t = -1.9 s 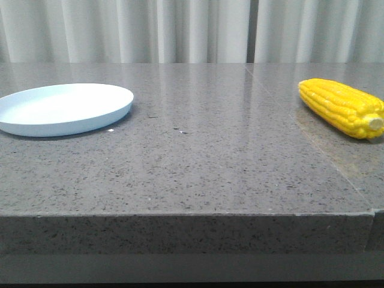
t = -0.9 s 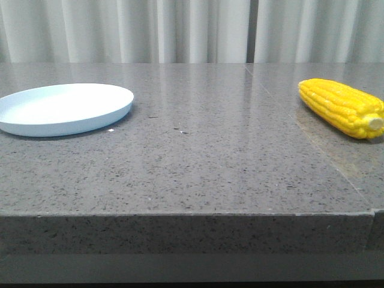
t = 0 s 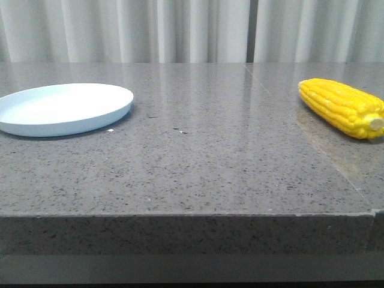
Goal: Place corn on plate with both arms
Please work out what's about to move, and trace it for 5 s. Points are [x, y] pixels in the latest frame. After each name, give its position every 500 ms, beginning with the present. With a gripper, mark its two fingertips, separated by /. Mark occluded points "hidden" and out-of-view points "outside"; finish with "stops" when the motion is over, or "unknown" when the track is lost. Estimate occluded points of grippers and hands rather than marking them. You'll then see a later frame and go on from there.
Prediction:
light blue plate: [62, 109] [62, 109] [62, 109] [62, 109] [62, 109] [62, 109] [62, 109] [68, 114] [86, 108] [141, 98] [192, 110]
robot's left gripper: outside outside outside outside outside outside outside/[23, 97] outside/[10, 96] [7, 89]/[10, 89] [86, 33]/[87, 32] [130, 80]/[136, 78]

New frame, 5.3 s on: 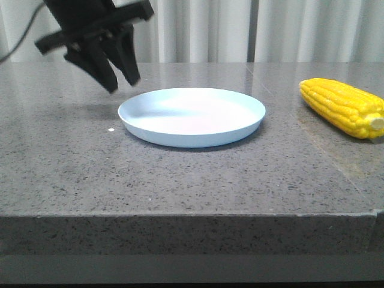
yellow corn cob: [343, 108] [343, 108] [343, 108] [343, 108] [343, 108] [343, 108] [343, 108] [343, 108] [343, 107] [343, 97] [273, 32]
robot's left gripper: [115, 56]/[132, 52] outside outside stops
robot's right gripper: outside outside outside outside outside outside outside [344, 63]/outside [342, 96]/[381, 101] [344, 83]/[375, 88] [254, 14]/[284, 23]

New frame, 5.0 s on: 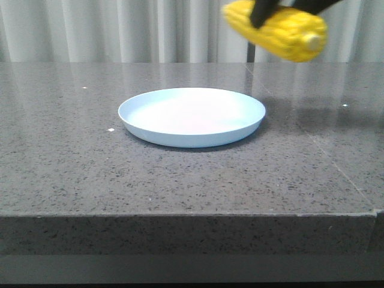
yellow corn cob: [275, 31] [227, 76] [199, 102] stops
robot's right gripper: [260, 14]/[290, 22] [186, 85]/[214, 90] [186, 90]/[216, 95] [180, 34]/[220, 45] outside outside outside stops

